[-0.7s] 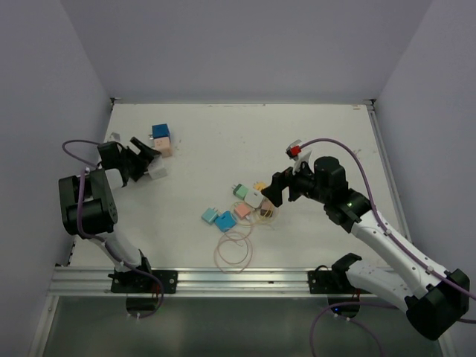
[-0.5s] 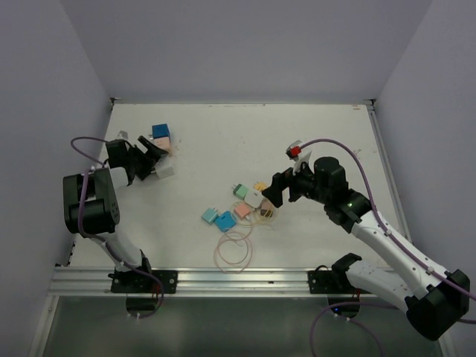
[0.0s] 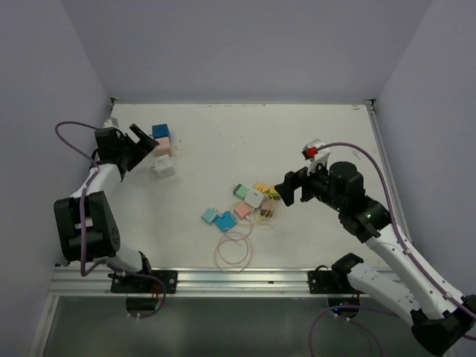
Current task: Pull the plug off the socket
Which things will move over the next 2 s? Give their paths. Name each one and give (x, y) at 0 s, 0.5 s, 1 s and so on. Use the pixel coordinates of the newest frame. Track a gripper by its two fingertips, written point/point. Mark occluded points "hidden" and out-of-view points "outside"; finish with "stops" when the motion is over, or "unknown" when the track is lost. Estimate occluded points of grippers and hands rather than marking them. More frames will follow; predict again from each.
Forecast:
robot's left gripper: (142, 158)/(157, 143) (96, 127)/(125, 116) (67, 165)/(102, 151) (68, 174)/(102, 158) (69, 175)/(103, 159)
robot's right gripper: (276, 186)/(298, 172) (317, 169)/(348, 161) (364, 182)/(398, 182) (366, 188)/(400, 191) (366, 187)/(400, 191)

